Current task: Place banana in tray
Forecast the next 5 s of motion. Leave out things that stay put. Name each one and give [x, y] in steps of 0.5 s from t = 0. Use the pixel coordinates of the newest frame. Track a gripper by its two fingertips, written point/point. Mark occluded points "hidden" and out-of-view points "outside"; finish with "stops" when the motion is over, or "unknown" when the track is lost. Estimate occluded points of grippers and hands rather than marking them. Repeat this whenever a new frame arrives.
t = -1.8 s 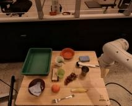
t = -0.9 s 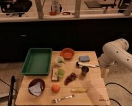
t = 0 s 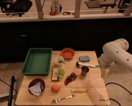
robot's right gripper: [103, 78]/[99, 62] [103, 78]/[99, 62] [103, 78]/[99, 62] [103, 78]/[99, 62] [103, 78]/[99, 62] [103, 78]/[99, 62] [104, 82]/[98, 66] [105, 86]/[97, 70] [103, 90]/[95, 74] [101, 93]/[92, 77] [98, 96]/[89, 80]

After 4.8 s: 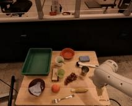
robot's right gripper: [99, 95]/[90, 79] [97, 97]/[87, 81] [94, 98]/[85, 83] [93, 100]/[84, 85] [92, 100]/[83, 86] [92, 101]/[83, 86] [92, 101]/[83, 86] [87, 100]/[79, 85] [82, 97]/[77, 87] [80, 92]/[79, 90] [80, 89]/[79, 88]

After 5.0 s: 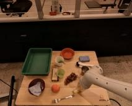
yellow banana: [81, 89] [78, 87] [76, 85] [74, 83] [71, 81] [69, 79] [67, 76] [64, 74] [62, 72] [60, 70] [57, 68]
robot's right gripper: [80, 89]/[79, 88] [79, 86]/[79, 85] [77, 83]/[77, 82] [74, 80]/[73, 80] [70, 78]/[70, 77] [68, 77]/[65, 74] [65, 74]/[62, 71] [63, 73]/[60, 69] [59, 70]/[58, 69] [57, 70]/[56, 69] [56, 69]/[55, 68]

